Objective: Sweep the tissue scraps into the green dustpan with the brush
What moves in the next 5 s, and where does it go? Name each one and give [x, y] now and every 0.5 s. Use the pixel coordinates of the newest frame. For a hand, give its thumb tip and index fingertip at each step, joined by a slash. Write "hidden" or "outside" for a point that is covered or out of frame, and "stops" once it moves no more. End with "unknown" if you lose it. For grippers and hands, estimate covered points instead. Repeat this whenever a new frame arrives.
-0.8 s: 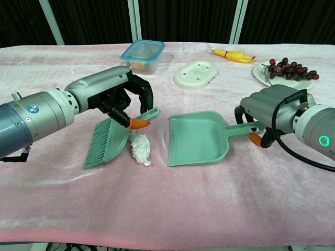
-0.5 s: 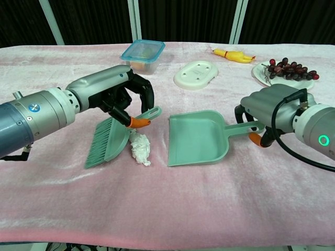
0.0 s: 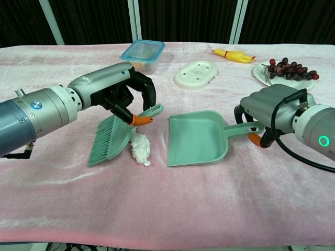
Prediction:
green hand brush: [118, 135] [135, 135] [169, 129] [192, 108] [168, 98] [163, 109] [188, 116] [216, 110] [209, 93] [166, 78] [133, 72]
crumpled white tissue: [141, 152] [142, 153] [160, 153] [176, 152] [180, 152] [180, 150] [185, 149] [195, 151] [198, 152] [197, 154] [198, 157]
crumpled white tissue: [135, 137] hidden hidden [176, 134] [176, 134] [176, 131] hidden hidden [202, 136] [201, 138] [202, 141]
crumpled white tissue: hidden [132, 124] [149, 123] [158, 123] [157, 123] hidden [178, 125] [186, 125] [191, 125] [190, 127] [190, 130]
left robot hand: [152, 120]/[152, 109] [170, 120]/[170, 108] [208, 112]/[207, 99] [231, 87]/[229, 73] [203, 77]/[201, 64] [198, 91]/[196, 80] [226, 96]/[224, 84] [257, 87]/[254, 74] [248, 68]/[245, 55] [203, 55]/[200, 42] [167, 52]/[165, 40]
right robot hand: [249, 135]/[240, 124] [248, 134]/[239, 124] [249, 134]/[239, 124] [249, 135]/[240, 124] [249, 136]/[239, 125] [248, 134]/[238, 123] [248, 134]/[238, 123] [249, 133]/[240, 122] [250, 134]/[241, 123] [250, 138]/[240, 127] [252, 144]/[241, 129]

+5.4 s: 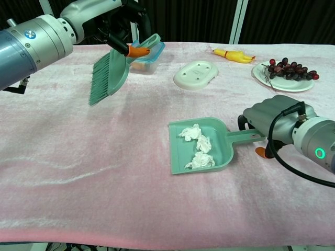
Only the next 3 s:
green hand brush: [116, 71] [104, 78] [68, 101] [41, 133] [47, 136] stops
left robot hand: [149, 51]/[148, 40] [139, 63]/[139, 52] [108, 101]/[112, 90] [84, 134]/[90, 122] [71, 124]/[93, 88] [57, 107]/[80, 61] outside
right robot hand: [256, 150]/[242, 130] [263, 154]/[235, 109] [276, 143]/[248, 97] [281, 137]/[253, 90] [296, 128]/[267, 79] [314, 119]/[283, 67] outside

